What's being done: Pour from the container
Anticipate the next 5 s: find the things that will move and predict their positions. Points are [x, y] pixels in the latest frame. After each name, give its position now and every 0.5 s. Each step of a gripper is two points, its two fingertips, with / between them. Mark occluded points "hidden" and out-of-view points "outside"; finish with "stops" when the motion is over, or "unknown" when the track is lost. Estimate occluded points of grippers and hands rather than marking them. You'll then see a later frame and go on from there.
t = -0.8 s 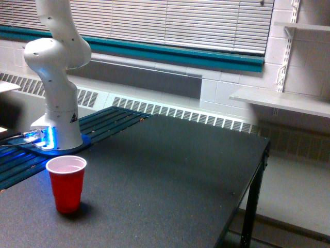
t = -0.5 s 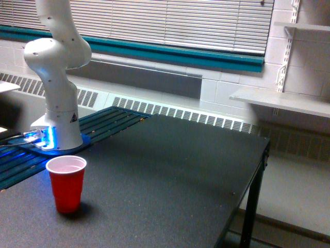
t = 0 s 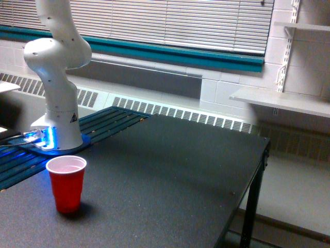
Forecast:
clear plastic cup: hidden hidden [163, 11] [148, 27] [131, 44] [117, 58] [102, 76] [87, 94] [74, 105] [63, 113] [56, 125]
red and white candies: hidden hidden [153, 22] [137, 40] [118, 58] [104, 71] [90, 86] [76, 99] [64, 107] [55, 114] [50, 126]
white robot gripper: outside outside [148, 7]/[171, 10] [132, 24]/[156, 29] [113, 42]/[138, 49] [98, 55]/[125, 64] [83, 73]/[109, 83] [68, 88]/[94, 99] [55, 97]/[82, 109] [44, 104]/[71, 116] [37, 114]/[64, 126]

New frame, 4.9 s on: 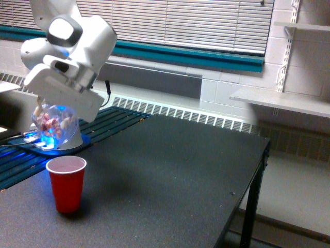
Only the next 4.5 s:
clear plastic cup: [55, 124] [57, 127] [62, 131] [67, 134] [68, 136] [66, 136] [64, 136] [62, 135] stops
red and white candies: [49, 125] [52, 128] [57, 133] [64, 140] [65, 142] [63, 142] [61, 142] hidden hidden hidden
white robot gripper: [37, 114]/[64, 125] [39, 117]/[66, 128] [43, 120]/[69, 132] [49, 124]/[74, 136] [50, 125]/[75, 137] [49, 124]/[74, 137] [47, 123]/[72, 137] [46, 122]/[71, 136] stops

